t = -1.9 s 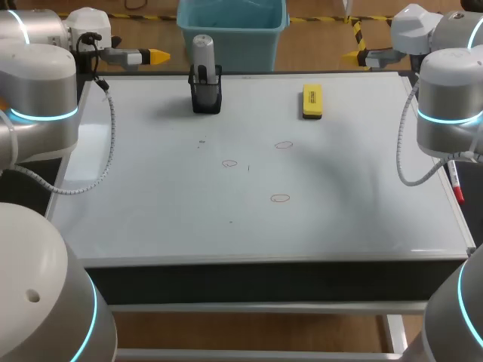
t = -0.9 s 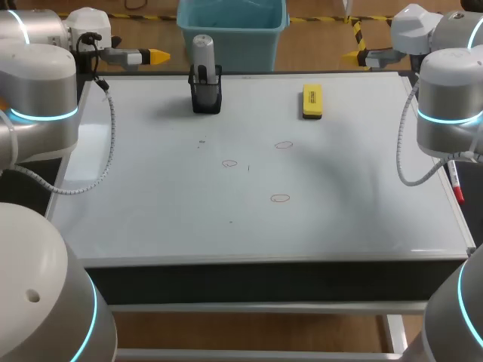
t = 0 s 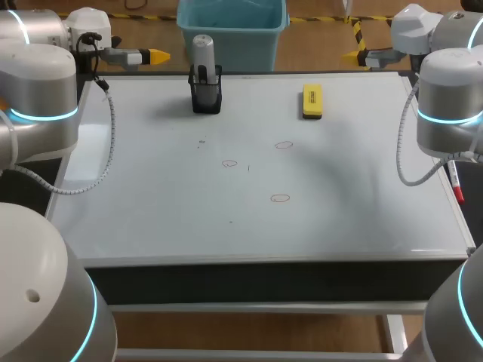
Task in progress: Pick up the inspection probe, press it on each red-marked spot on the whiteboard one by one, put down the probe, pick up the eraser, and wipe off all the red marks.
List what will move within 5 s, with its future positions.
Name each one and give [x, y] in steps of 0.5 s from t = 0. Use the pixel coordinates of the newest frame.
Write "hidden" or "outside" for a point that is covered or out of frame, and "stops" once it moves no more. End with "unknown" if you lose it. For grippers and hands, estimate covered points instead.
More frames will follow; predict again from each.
robot's left gripper: [142, 47] [142, 47] [151, 47] [162, 48] [176, 46] [181, 49] [186, 52] [199, 52] [213, 56] [216, 54] [217, 54]

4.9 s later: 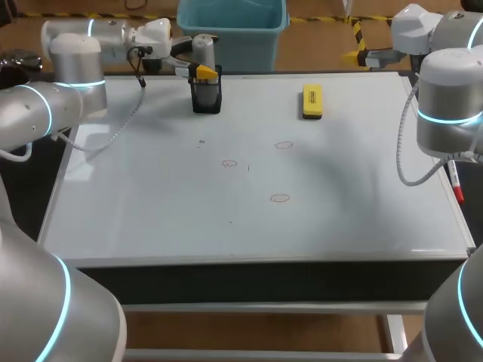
white cylindrical inspection probe: [205, 72] [205, 70] [203, 59] [201, 46] [195, 34] [171, 40] [145, 60] [141, 70] [142, 75] stops
robot's left gripper: [218, 54] [217, 54] [214, 49] [212, 31] [208, 14] [183, 18] [156, 42] [148, 52] stops
robot's right gripper: [366, 41] [366, 41] [366, 41] [366, 41] [366, 41] [366, 41] [366, 41] [366, 41] [366, 41] [360, 40] [342, 45]

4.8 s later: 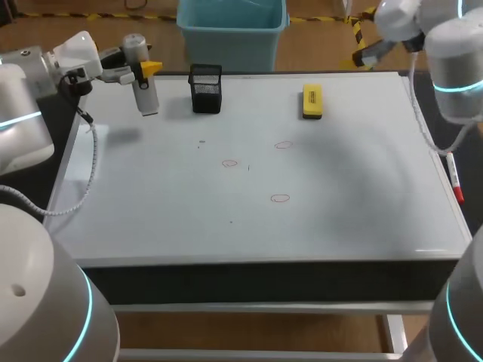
yellow whiteboard eraser: [312, 101] [312, 101] [312, 101] [312, 101] [312, 101] [312, 101] [313, 101] [314, 101] [320, 98] [340, 94] [370, 98]
robot's right gripper: [350, 40] [334, 58] [334, 63] [331, 64] [324, 76] [318, 94] [316, 99] [316, 101] [319, 100] [342, 94] [374, 100]

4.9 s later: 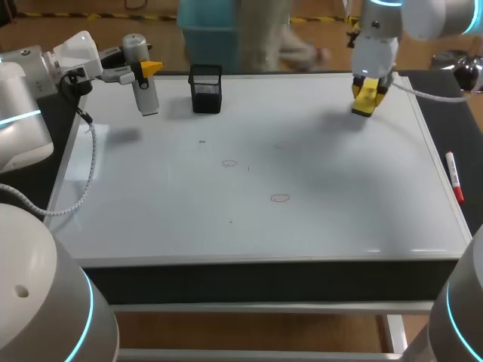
white cylindrical inspection probe: [142, 75] [142, 75] [142, 75] [160, 88] [181, 102] [211, 114] [226, 121] [227, 124] [225, 127] stops
yellow whiteboard eraser: [367, 97] [381, 103] stops
robot's left gripper: [150, 54] [150, 54] [150, 54] [155, 58] [195, 85] [230, 100] [241, 103] [239, 107] [238, 111] stops
robot's right gripper: [368, 98] [383, 103] stops

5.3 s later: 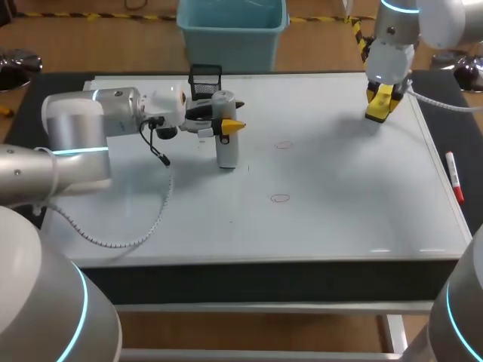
white cylindrical inspection probe: [225, 129] [208, 109] [173, 96] [143, 89] [128, 90] [124, 93] stops
yellow whiteboard eraser: [381, 103] [381, 103] [381, 103] [381, 103] [381, 103] [373, 104] [340, 112] [290, 129] [253, 145] [229, 156] [222, 162]
robot's left gripper: [238, 112] [223, 93] [174, 69] [151, 66] [134, 71] stops
robot's right gripper: [383, 104] [383, 104] [383, 104] [383, 104] [383, 104] [383, 104] [342, 113] [293, 130] [251, 146] [228, 156] [221, 162]

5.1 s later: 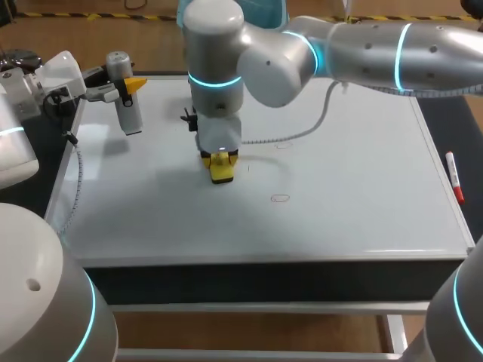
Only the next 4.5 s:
white cylindrical inspection probe: [124, 93] [124, 93] [124, 93] [124, 93] [124, 93] [124, 93] [125, 93] [132, 92] [139, 92] [143, 92]
yellow whiteboard eraser: [220, 164] [230, 161] [251, 157] [275, 141] [307, 130] [343, 127] [373, 124] [380, 126] [387, 127] [391, 128]
robot's left gripper: [133, 72] [133, 72] [133, 72] [133, 72] [133, 72] [133, 72] [133, 72] [133, 72] [133, 71] [175, 81]
robot's right gripper: [221, 163] [231, 163] [251, 160] [273, 142] [302, 131] [339, 126] [378, 128] [390, 130] stops

